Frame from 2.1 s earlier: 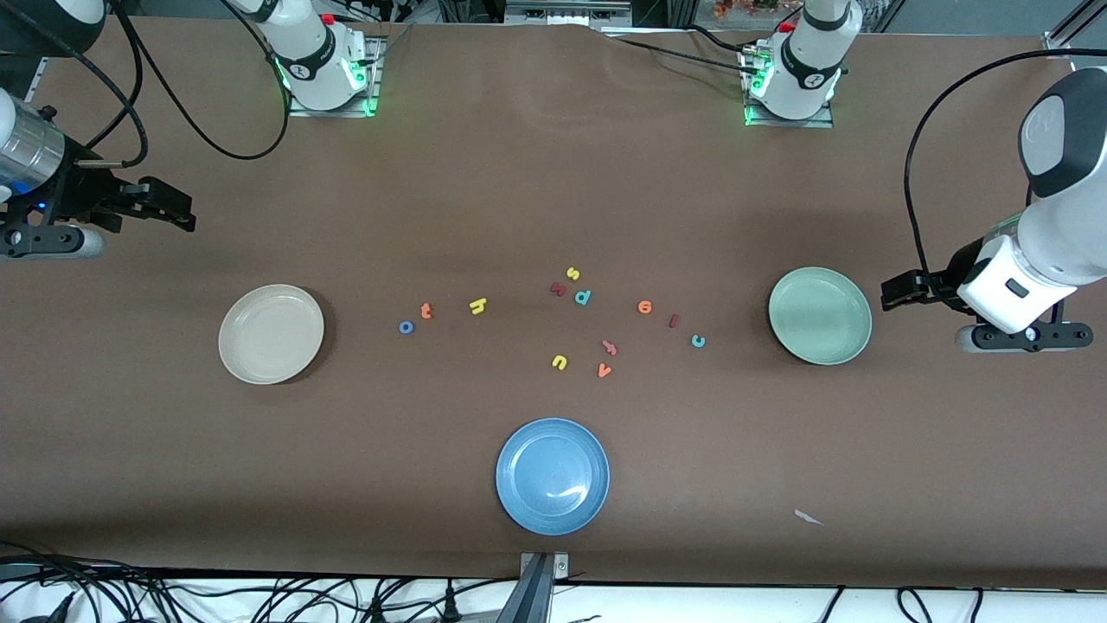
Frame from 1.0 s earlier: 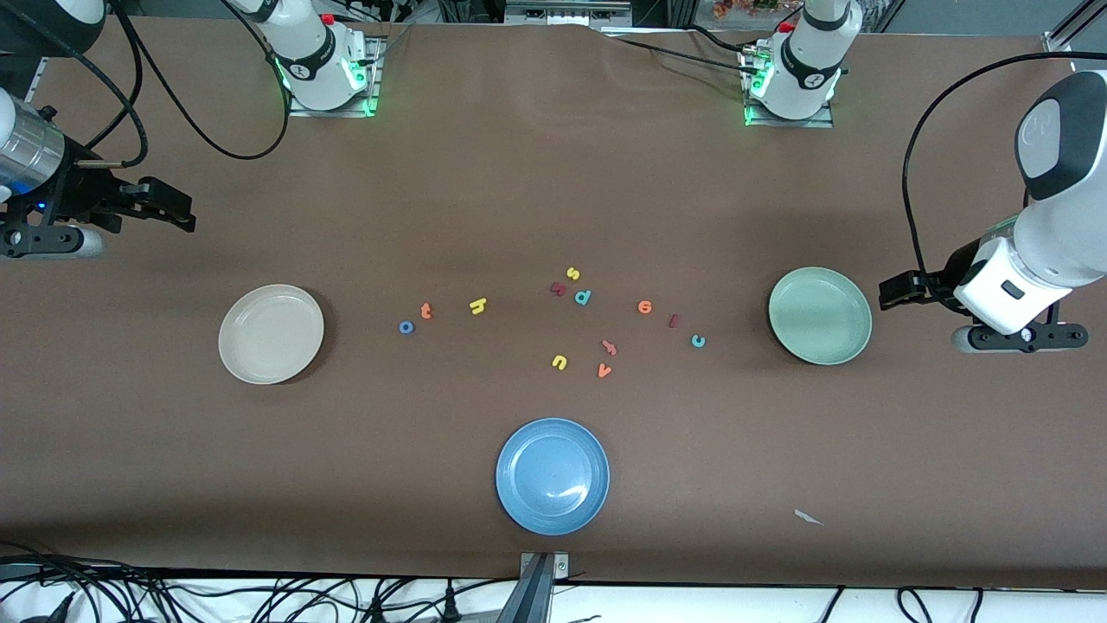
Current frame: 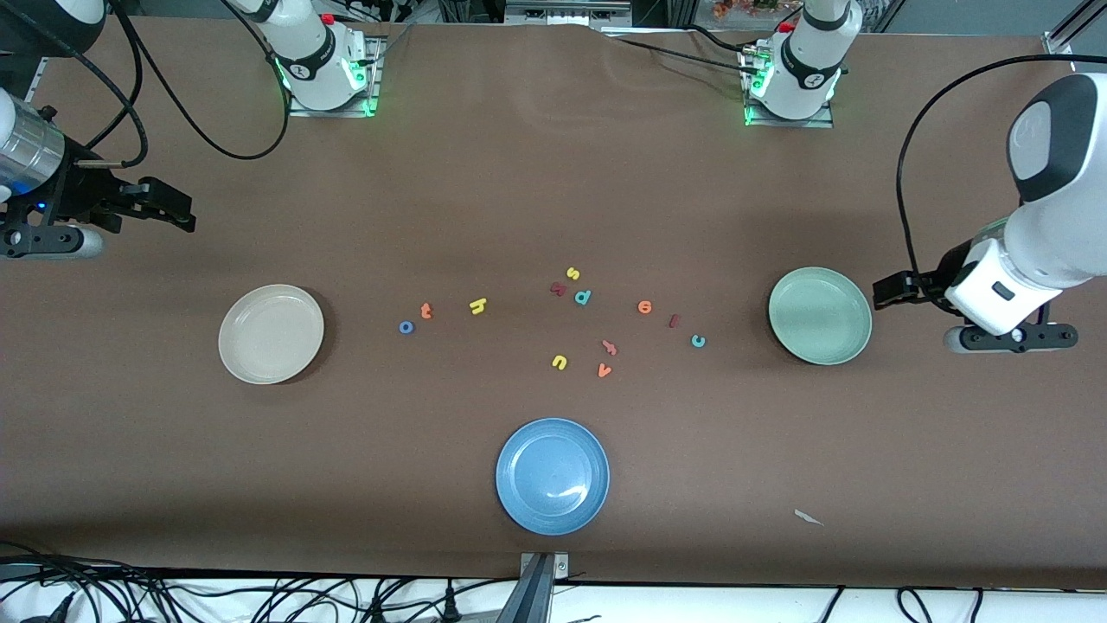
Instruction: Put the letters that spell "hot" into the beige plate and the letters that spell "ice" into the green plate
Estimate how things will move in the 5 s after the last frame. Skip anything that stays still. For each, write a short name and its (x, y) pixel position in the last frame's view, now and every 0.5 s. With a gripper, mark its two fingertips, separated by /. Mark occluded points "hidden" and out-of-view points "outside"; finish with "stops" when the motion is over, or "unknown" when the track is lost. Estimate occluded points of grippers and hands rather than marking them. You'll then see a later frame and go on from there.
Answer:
robot's left gripper: (876, 303)/(937, 300) (776, 315)/(831, 301) (707, 337)/(754, 321) (679, 318)/(724, 308) (670, 319)/(713, 310) (668, 319)/(712, 309) (668, 294)/(715, 288) (668, 312)/(710, 307) (663, 327)/(702, 319) (655, 327)/(693, 320) (653, 323)/(691, 318)
robot's right gripper: (123, 227)/(190, 226) (123, 227)/(190, 226) (123, 227)/(191, 226) (120, 227)/(187, 226) (107, 226)/(174, 227) (110, 224)/(176, 226) (160, 233)/(225, 231) (223, 275)/(284, 271) (287, 289)/(340, 282) (335, 317)/(382, 311) (358, 325)/(404, 318)

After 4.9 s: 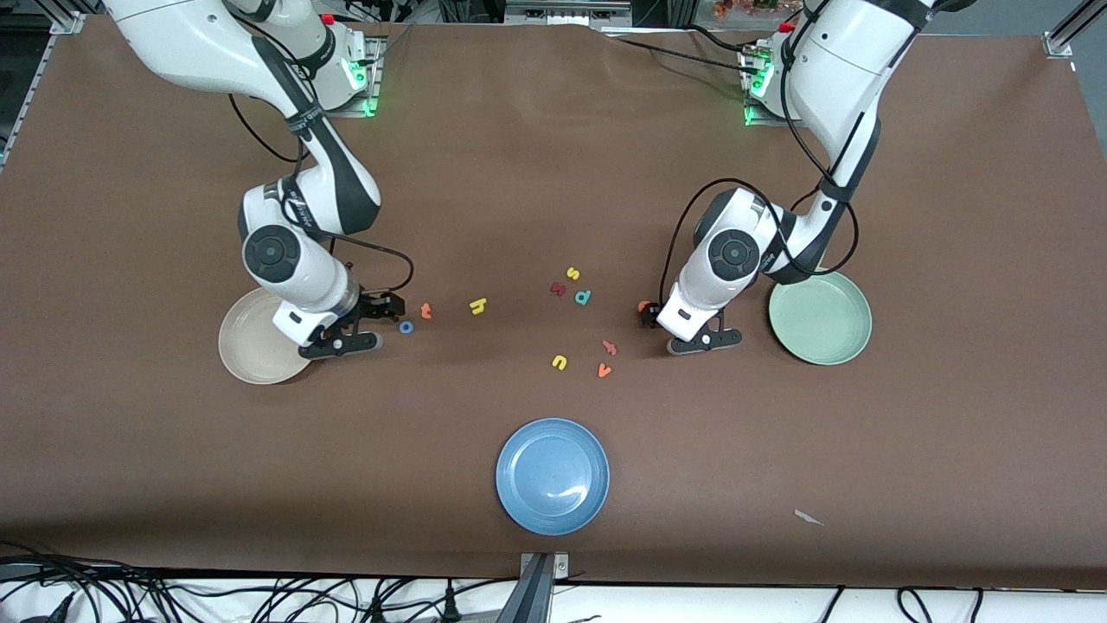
robot's left gripper: (653, 323)/(692, 317) (660, 324)/(685, 320) (668, 324)/(677, 322) (674, 321)/(679, 321) (728, 307)/(733, 306) (807, 301)/(812, 302) (805, 295)/(812, 295) (792, 301)/(825, 301) (727, 317)/(774, 311) (681, 334)/(723, 321) (688, 356)/(718, 330)
robot's right gripper: (349, 325)/(394, 318) (374, 333)/(419, 325) (378, 336)/(416, 329) (387, 336)/(419, 331) (396, 332)/(424, 328) (390, 333)/(418, 329) (388, 328)/(412, 325) (390, 326)/(411, 324) (395, 326)/(409, 324) (380, 321)/(393, 319) (291, 323)/(305, 319)

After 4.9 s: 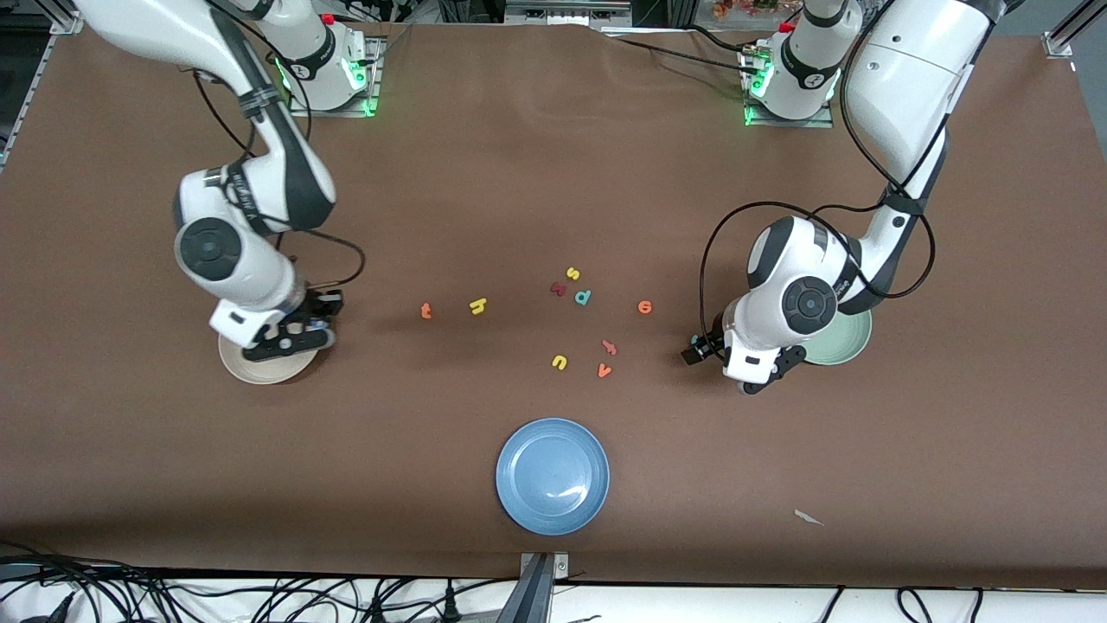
robot's left gripper: (689, 352)/(724, 328) (680, 357)/(706, 331) (674, 350)/(701, 328) (679, 350)/(703, 333) (683, 348)/(700, 336) (687, 346)/(697, 339) (701, 346)/(711, 339) (753, 326)/(766, 321) (822, 308)/(835, 306) (837, 303)/(855, 301) (817, 304)/(860, 301)
robot's right gripper: (308, 321)/(323, 318) (271, 324)/(295, 318) (276, 324)/(314, 316) (338, 315)/(375, 311) (389, 309)/(425, 306) (399, 309)/(435, 305) (404, 309)/(437, 305) (411, 309)/(435, 305) (418, 308)/(428, 307) (389, 312)/(398, 311) (289, 323)/(298, 320)

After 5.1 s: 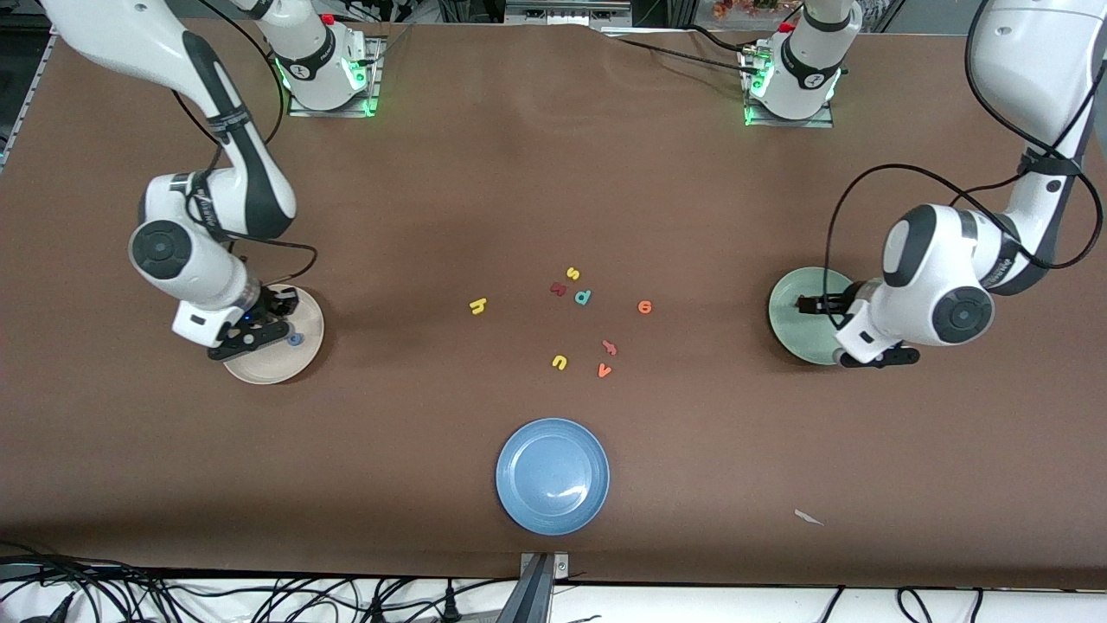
robot's left gripper: (806, 302)/(853, 298) (726, 299)/(771, 281) (651, 307)/(691, 285) (643, 316)/(676, 292) (634, 320)/(664, 292) (632, 319)/(658, 293) (633, 321)/(657, 296) (633, 321)/(654, 300) (633, 321)/(653, 300) (633, 318)/(649, 302) (637, 316)/(646, 306)
robot's right gripper: (273, 323)/(282, 320) (242, 329)/(270, 317) (288, 328)/(329, 317) (385, 317)/(425, 314) (442, 303)/(481, 307) (447, 311)/(489, 310) (461, 306)/(502, 301) (462, 307)/(500, 302) (466, 308)/(494, 305) (468, 308)/(485, 306) (435, 319)/(452, 316)

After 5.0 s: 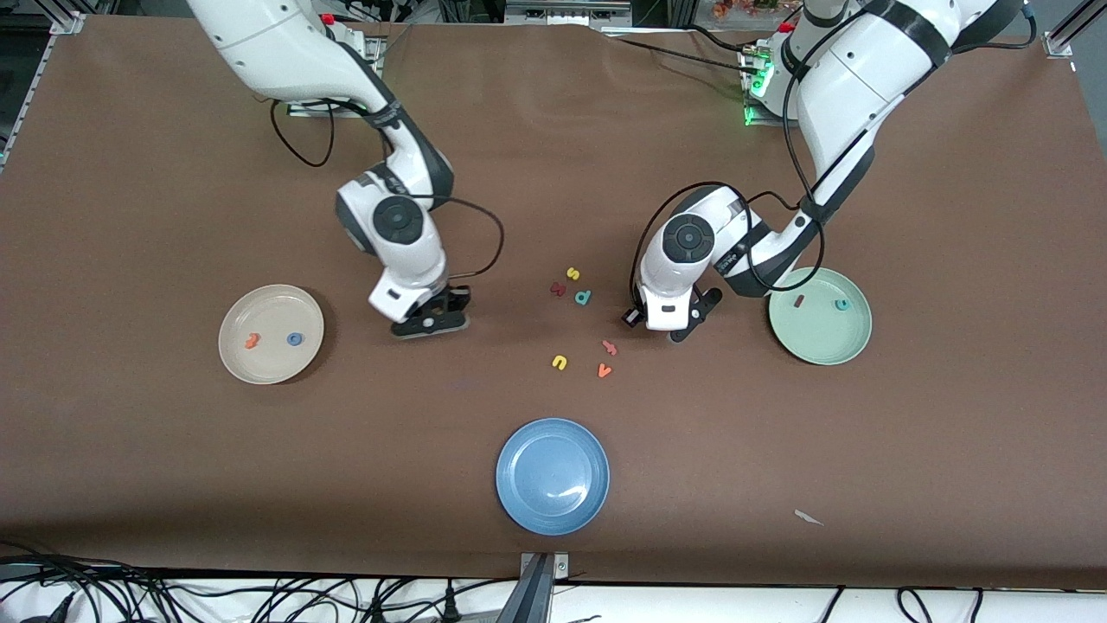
robot's left gripper: (637, 316)/(646, 306) (666, 320)/(677, 311) (755, 310)/(769, 303) (804, 312)/(819, 307) (813, 313)/(841, 306) (820, 323)/(866, 312) (861, 311)/(914, 299) (884, 307)/(938, 296) (922, 294)/(981, 285) (913, 289)/(978, 285) (918, 284)/(979, 275)
robot's right gripper: (430, 320)/(446, 317) (325, 329)/(343, 323) (264, 327)/(281, 319) (246, 331)/(282, 314) (231, 329)/(280, 312) (196, 296)/(253, 284) (134, 263)/(198, 255) (112, 249)/(178, 241) (105, 241)/(172, 232) stops

